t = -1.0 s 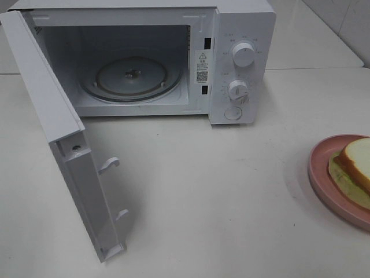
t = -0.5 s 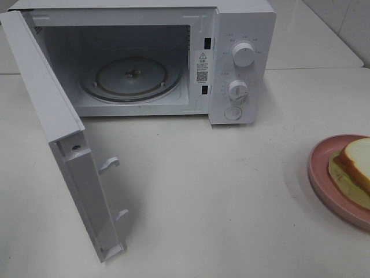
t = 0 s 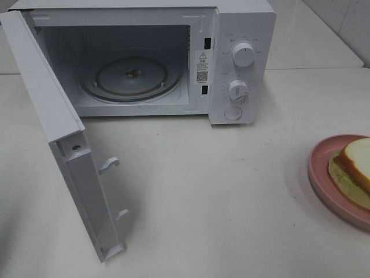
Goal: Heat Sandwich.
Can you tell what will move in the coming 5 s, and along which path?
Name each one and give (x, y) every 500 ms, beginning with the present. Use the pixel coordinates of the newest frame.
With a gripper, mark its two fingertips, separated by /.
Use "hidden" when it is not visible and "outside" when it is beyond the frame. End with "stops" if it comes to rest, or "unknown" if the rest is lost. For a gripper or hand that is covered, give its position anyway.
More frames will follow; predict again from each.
white microwave door: (62, 129) (62, 129) (62, 129) (72, 123) (109, 97) (114, 81) (117, 70) stops
black robot gripper: outside outside outside (22, 109)/(12, 89) (77, 107)/(67, 81) (118, 87)/(103, 67) (158, 76)/(141, 57) (186, 75)/(168, 55) (184, 79)/(168, 60) (164, 102)/(151, 82) (146, 141)/(139, 119)

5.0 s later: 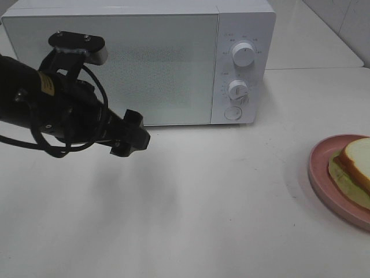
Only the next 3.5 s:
black robot gripper: (146, 141)/(139, 119) (103, 170)/(98, 141) outside outside outside outside outside outside

